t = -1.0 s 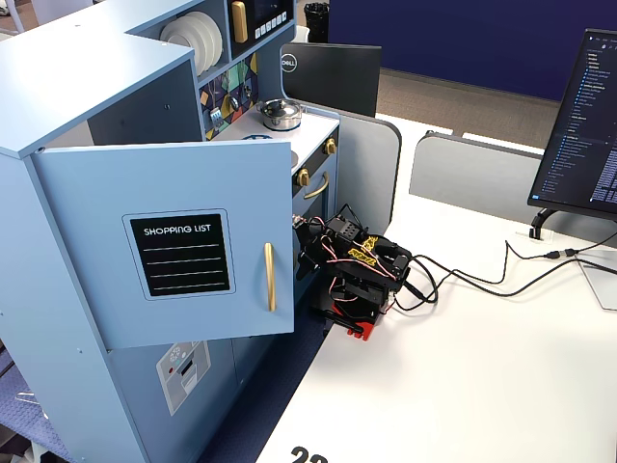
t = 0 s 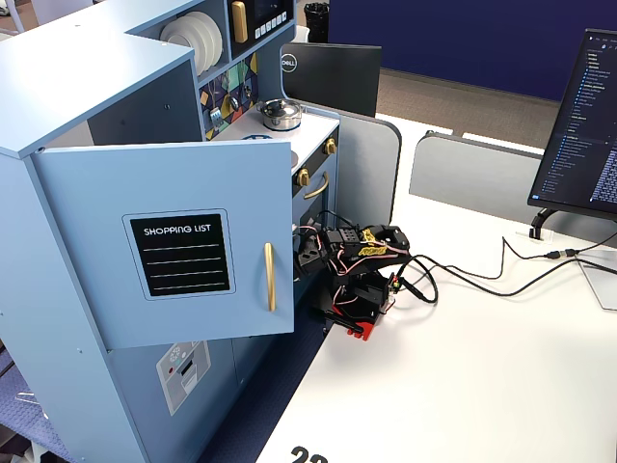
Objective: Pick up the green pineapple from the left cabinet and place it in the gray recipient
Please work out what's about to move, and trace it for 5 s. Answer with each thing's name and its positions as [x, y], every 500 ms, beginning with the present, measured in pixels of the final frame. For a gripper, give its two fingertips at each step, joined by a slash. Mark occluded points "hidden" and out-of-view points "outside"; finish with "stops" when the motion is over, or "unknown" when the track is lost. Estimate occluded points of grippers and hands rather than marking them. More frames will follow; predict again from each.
black robot gripper: [272, 287]/[278, 289] [250, 262]/[255, 266] [217, 239]/[227, 260] [198, 255]/[202, 266] [235, 258]/[241, 268] [254, 160]/[255, 173] [225, 140]/[218, 151] [233, 159]/[223, 177] [253, 203]/[248, 215] [272, 247]/[274, 252] [287, 283]/[294, 282]

